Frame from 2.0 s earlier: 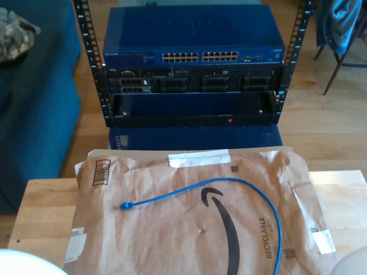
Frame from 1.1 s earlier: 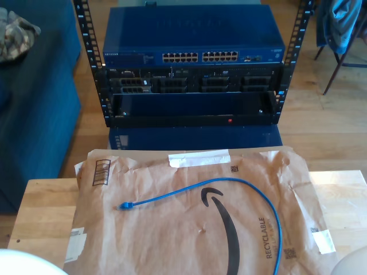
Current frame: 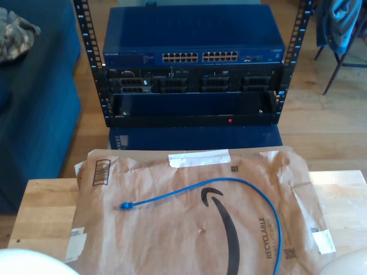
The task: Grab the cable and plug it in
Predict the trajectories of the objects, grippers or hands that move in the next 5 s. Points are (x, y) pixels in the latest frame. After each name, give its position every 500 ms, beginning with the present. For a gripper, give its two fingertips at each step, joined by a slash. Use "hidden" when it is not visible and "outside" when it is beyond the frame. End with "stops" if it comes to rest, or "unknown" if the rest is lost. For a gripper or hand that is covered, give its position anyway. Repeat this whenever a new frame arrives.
robot's left gripper: outside outside outside outside outside (18, 219)/(32, 181) (36, 192)/(44, 158) (42, 190)/(50, 157) (42, 190)/(49, 158) (44, 196)/(51, 163) (47, 203)/(53, 171)
robot's right gripper: outside outside outside outside (321, 131)/(331, 166) (219, 96)/(222, 132) (182, 80)/(184, 114) (153, 131)/(157, 163) (140, 161)/(144, 192) (140, 179)/(145, 210) (141, 186)/(144, 216)

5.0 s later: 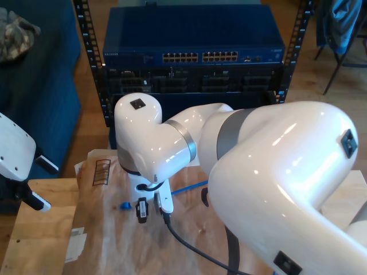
blue ethernet cable: (236, 180) (236, 180) (236, 180) (236, 180) (247, 178) (289, 169) (311, 177) (326, 181) (315, 167) (312, 156) (314, 149)
robot's left gripper: (47, 203)/(53, 171) (47, 203)/(54, 171) (46, 203)/(53, 171) (46, 203)/(53, 171) (47, 204)/(54, 171) (66, 191)/(72, 159) (122, 163)/(130, 129) (170, 107)/(178, 71) (189, 74)/(198, 34) (198, 65)/(211, 22) (199, 68)/(212, 28)
robot's right gripper: (141, 186)/(144, 216) (144, 188)/(146, 215) (144, 193)/(145, 208) (142, 196)/(143, 205) (144, 193)/(145, 195) (203, 147)/(203, 149) (273, 140)/(273, 142) (275, 121)/(275, 124) (267, 84)/(267, 86) (269, 75)/(269, 78) (274, 50)/(274, 53)

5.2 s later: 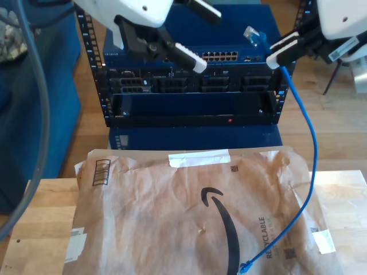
blue ethernet cable: (315, 148) (315, 155) (313, 151) (304, 146) (300, 144) (300, 146) (303, 147) (307, 148) (311, 146) (309, 133) (322, 133)
robot's left gripper: (200, 61)/(212, 19) (203, 46)/(216, 1) (220, 49)/(235, 5) (222, 50)/(236, 6) (227, 55)/(242, 12) (234, 52)/(242, 27) (237, 45)/(241, 32) (237, 50)/(240, 43) (235, 43)/(236, 38) (218, 40)/(218, 35) (215, 30)/(217, 30)
robot's right gripper: (274, 55)/(274, 58) (272, 64)/(272, 67) (271, 59)/(271, 62) (263, 49)/(263, 52) (262, 48)/(262, 51) (262, 49)/(262, 52) (262, 51)/(262, 54) (261, 51)/(261, 53) (259, 45)/(259, 65) outside/(288, 50) outside/(316, 29)

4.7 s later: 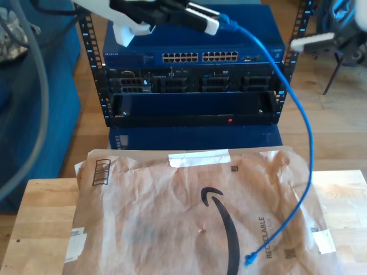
blue ethernet cable: (309, 127) (330, 136) (333, 134) hidden hidden hidden (288, 97) (300, 106) (301, 120) (300, 130) (302, 130)
robot's left gripper: (211, 25)/(212, 22) (212, 14)/(215, 14) (211, 8)/(214, 8) (189, 4)/(191, 5) (181, 7)/(183, 7) (175, 2)/(177, 3) outside outside outside/(163, 0) (174, 21)/(177, 22) (174, 20)/(177, 21)
robot's right gripper: outside/(302, 39) outside/(315, 20) outside outside outside outside outside outside/(191, 33) outside/(189, 37) outside/(187, 34) outside/(189, 42)

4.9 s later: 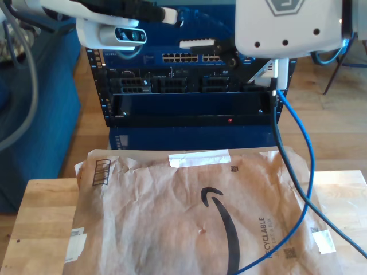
blue ethernet cable: (303, 129) (297, 130) (296, 133) (316, 142) (355, 136) hidden hidden hidden hidden hidden hidden
robot's left gripper: (174, 20)/(177, 21) (172, 18)/(176, 19) (172, 20)/(175, 21) (154, 1)/(177, 7) (112, 32)/(118, 37) (8, 132)/(10, 123) outside outside outside outside outside
robot's right gripper: outside/(189, 41) outside/(189, 42) (186, 11)/(185, 30) (187, 16)/(186, 25) (270, 10)/(267, 18) (330, 60)/(328, 66) (335, 91)/(333, 96) (330, 107)/(328, 113) (328, 119)/(326, 124) (327, 122)/(326, 128) (314, 126)/(313, 132)

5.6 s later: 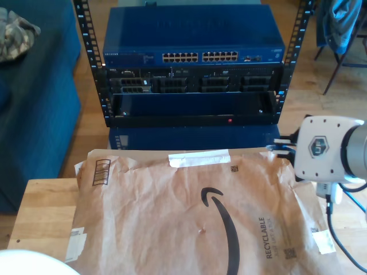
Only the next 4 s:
blue ethernet cable: (365, 211) (346, 190) (327, 169) (320, 164) (317, 163) (311, 162) (305, 161) (293, 150) (288, 150)
robot's right gripper: (282, 146)/(281, 152) (220, 107)/(220, 112) (231, 74)/(231, 80) (235, 87)/(235, 93) (236, 83)/(236, 88) (230, 86)/(230, 91) (233, 77)/(233, 82) (233, 62)/(232, 66) (238, 61)/(237, 65)

